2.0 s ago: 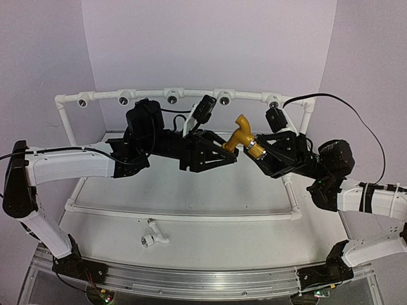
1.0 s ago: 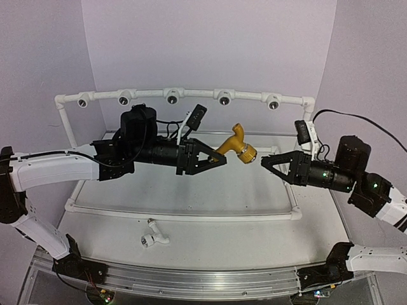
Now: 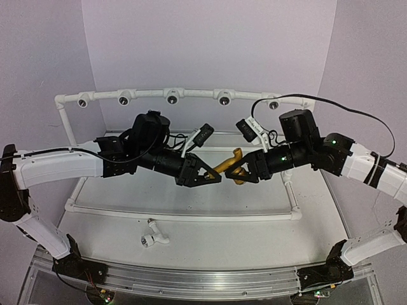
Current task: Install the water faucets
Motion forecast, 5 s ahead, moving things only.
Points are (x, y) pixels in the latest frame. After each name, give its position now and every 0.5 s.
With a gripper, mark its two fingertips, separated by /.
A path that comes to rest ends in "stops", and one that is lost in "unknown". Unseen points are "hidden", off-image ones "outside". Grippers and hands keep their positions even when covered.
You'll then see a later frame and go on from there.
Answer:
yellow faucet: (231, 167) (236, 175) (237, 179) (237, 182) (237, 184) (271, 170) (288, 143) (285, 135) (281, 130) (284, 126) (288, 123)
left gripper: (221, 180)/(219, 175) (223, 187)/(222, 181) (223, 191)/(223, 185) (223, 192)/(223, 186) (223, 193)/(223, 187) (218, 189)/(218, 184) (226, 212)/(227, 208) (225, 227)/(231, 222) (220, 230)/(229, 222) (215, 227)/(220, 216) (214, 226)/(218, 215)
right gripper: (225, 175)/(229, 170) (222, 176)/(224, 171) (221, 179)/(223, 173) (222, 181)/(224, 176) (224, 184)/(226, 178) (263, 168)/(265, 162) (280, 139)/(283, 134) (278, 133)/(282, 127) (274, 130)/(280, 123) (276, 124)/(281, 118) (280, 120)/(285, 114)

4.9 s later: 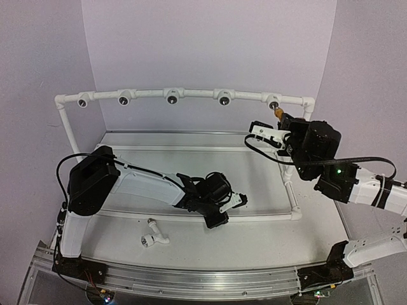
yellow faucet: (289, 123) (286, 121) (286, 119) (285, 117) (285, 115) (285, 114) (284, 114) (284, 114) (283, 114) stops
right gripper: (280, 121)/(285, 114) (278, 118)/(283, 112) (277, 116)/(282, 109) (277, 114)/(282, 108) (277, 113)/(282, 106) (277, 112)/(283, 106) (277, 111)/(283, 105) (277, 111)/(283, 105) stops

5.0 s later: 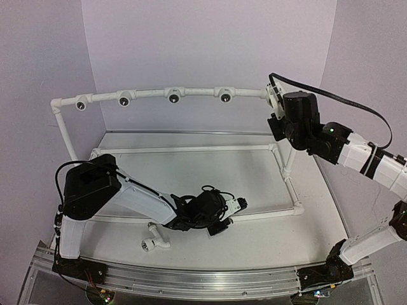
yellow faucet: (280, 114) (278, 114) (277, 114) (275, 113) (273, 113) (272, 112) (271, 111) (269, 109) (268, 107) stops
right gripper: (274, 110)/(282, 105) (272, 109)/(280, 105) (270, 108)/(279, 105) (269, 108)/(278, 105) (268, 109)/(277, 105) (268, 106)/(276, 106) (268, 104)/(275, 107) (266, 101)/(273, 106) (265, 99)/(271, 106) (266, 97)/(270, 107) (268, 96)/(268, 106)

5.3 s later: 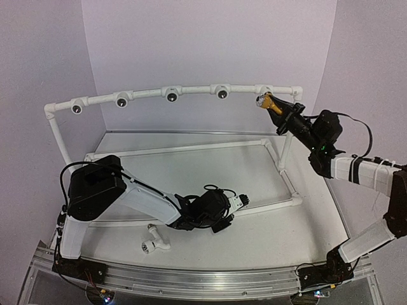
yellow faucet: (268, 103) (270, 105) (273, 109) (277, 114) (282, 118) (287, 121) (286, 111) (287, 109) stops
white faucet: (155, 241) (156, 243) (156, 246) (156, 249) stops
right gripper: (269, 95)/(267, 106) (272, 97)/(270, 108) (275, 101)/(273, 110) (279, 106)/(280, 114) (281, 111)/(284, 114) (281, 115)/(288, 112) (278, 110)/(283, 104) (277, 110)/(283, 103) stops

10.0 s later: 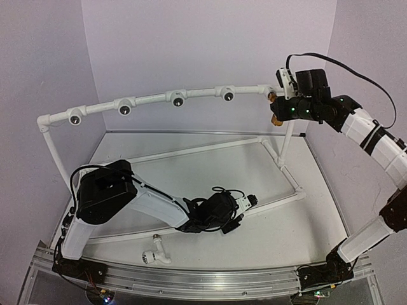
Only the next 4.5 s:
yellow faucet: (277, 110) (277, 109) (276, 109) (276, 108) (274, 106) (272, 105) (271, 103) (273, 103) (286, 112) (291, 128)
right gripper: (272, 105)/(279, 100) (271, 104)/(279, 100) (271, 102)/(278, 101) (271, 101)/(278, 102) (270, 99)/(277, 103) (269, 97)/(275, 104) (270, 95)/(274, 105) (274, 95)/(275, 106) (286, 98)/(291, 116) (290, 109)/(296, 123)

